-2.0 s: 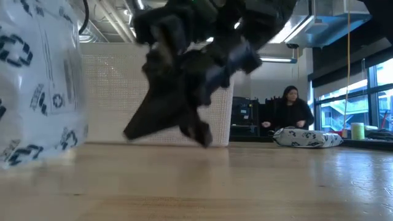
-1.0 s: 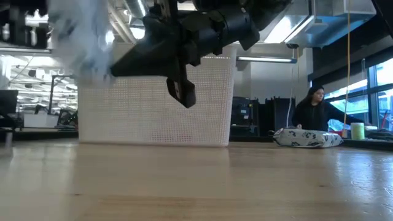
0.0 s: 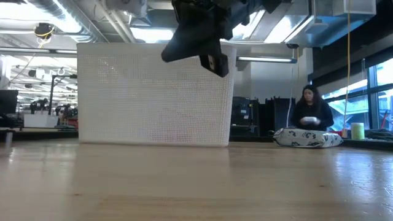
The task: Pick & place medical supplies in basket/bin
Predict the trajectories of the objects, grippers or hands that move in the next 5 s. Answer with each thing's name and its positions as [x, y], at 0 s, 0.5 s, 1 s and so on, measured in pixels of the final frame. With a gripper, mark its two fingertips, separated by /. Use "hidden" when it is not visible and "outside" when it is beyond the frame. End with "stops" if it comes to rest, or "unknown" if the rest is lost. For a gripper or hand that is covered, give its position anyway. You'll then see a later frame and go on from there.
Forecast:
white mailer bag with blue logos: [126, 5] [132, 15] [151, 30] hidden hidden hidden hidden hidden hidden hidden hidden
robot's left gripper: outside outside [151, 19]/[151, 15] [161, 50]/[161, 47] [160, 69]/[161, 66] [162, 62]/[163, 58] [156, 66]/[157, 62] [153, 79]/[155, 75] [154, 80]/[157, 72] [173, 47]/[173, 37] outside
robot's right gripper: [164, 58]/[164, 58] [163, 60]/[163, 60] [164, 55]/[164, 55] [173, 60]/[173, 60] [175, 59]/[175, 59] [175, 60]/[175, 60] [175, 60]/[176, 60] [175, 60]/[175, 60] [175, 61]/[175, 61] [177, 58]/[177, 58] [228, 13]/[228, 13]

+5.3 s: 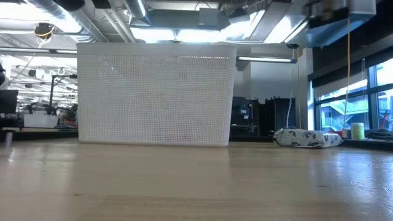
white mailer bag with blue logos: [308, 138] [308, 138] [308, 138] [308, 138] [308, 138] [308, 138] [308, 138] [309, 139] [302, 139] [291, 139] [251, 142]
robot's right gripper: outside [339, 20]/[339, 20] [304, 52]/[304, 53] [296, 81]/[297, 81] [284, 86]/[285, 86] [273, 84]/[287, 87] [286, 114]/[303, 115] [294, 131]/[310, 131] [292, 134]/[307, 135] [289, 131]/[301, 137] [253, 132]/[264, 143]

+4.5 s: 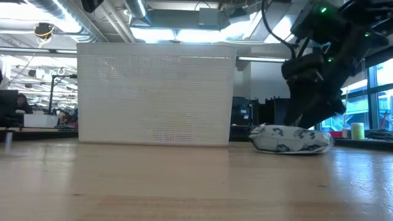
white mailer bag with blue logos: [291, 139] [251, 142] [167, 144] [210, 156] [201, 149] [195, 151] [180, 152] [151, 149] [121, 146] [127, 145] [162, 143]
robot's left gripper: outside outside [126, 44]/[122, 37] [133, 97]/[125, 97] [140, 81]/[126, 85] [147, 87]/[139, 89] [135, 129]/[134, 129] [92, 146]/[92, 146] [60, 151]/[60, 151] [81, 148]/[81, 148] [120, 145]/[120, 144]
robot's right gripper: [289, 131]/[301, 137] [253, 132]/[264, 143] [184, 137]/[197, 144] [219, 147]/[193, 146] [212, 143]/[175, 126] [186, 103]/[170, 103] [249, 61]/[240, 83] [254, 93]/[281, 117] [239, 135]/[269, 170] [234, 134]/[259, 168] [220, 126]/[254, 173]

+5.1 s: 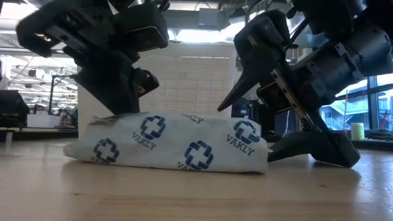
white mailer bag with blue logos: [170, 142] [179, 137] [179, 132] [175, 105] [169, 43] [166, 6] hidden [170, 14] [166, 25] [160, 25] [155, 23]
robot's left gripper: [128, 144]/[128, 144] [139, 144]/[139, 144] [140, 142]/[136, 142] [135, 120]/[129, 120] [149, 47]/[143, 40] outside outside outside outside [150, 1]/[153, 1] [154, 10]/[156, 10]
robot's right gripper: [218, 127]/[251, 172] [190, 113]/[216, 148] [197, 120]/[213, 141] [195, 113]/[210, 136] [188, 72]/[198, 98] outside outside [184, 5]/[189, 9] [173, 12]/[177, 12] [169, 10]/[173, 11] [164, 6]/[168, 6]

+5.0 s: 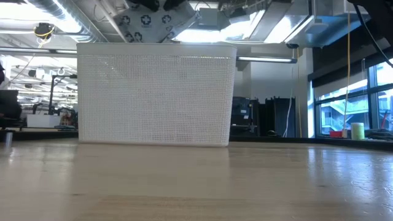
white mailer bag with blue logos: [155, 23] [156, 23] [153, 16] [151, 16] [150, 33] hidden hidden [163, 38] hidden hidden hidden
white perforated plastic basket: [155, 95] [155, 95] [155, 95] [155, 95] [155, 95] [157, 94] [163, 94] [164, 94] [164, 94] [151, 94] [149, 94]
robot's left gripper: [154, 10]/[156, 10] [155, 11]/[156, 10] [154, 12]/[156, 10] outside [141, 53]/[145, 49] [141, 70]/[146, 67] [144, 64]/[148, 60] [151, 47]/[154, 42] [156, 70]/[160, 66] [145, 83]/[151, 80] [142, 83]/[150, 79]
robot's right gripper: [164, 6]/[168, 6] [163, 4]/[167, 4] outside outside outside outside outside outside outside outside outside

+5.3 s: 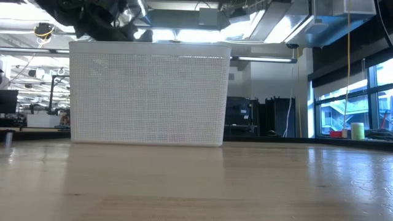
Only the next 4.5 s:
robot's left gripper: [147, 70]/[155, 66] [151, 1]/outside outside [93, 0]/outside [98, 23]/[96, 14] [100, 16]/[97, 7] [93, 4]/outside [81, 13]/[73, 3] [74, 14]/[63, 3] [75, 35]/[65, 26]
robot's right gripper: outside outside outside outside outside/[288, 2] outside/[303, 19] outside/[310, 27] [314, 14]/[309, 40] stops

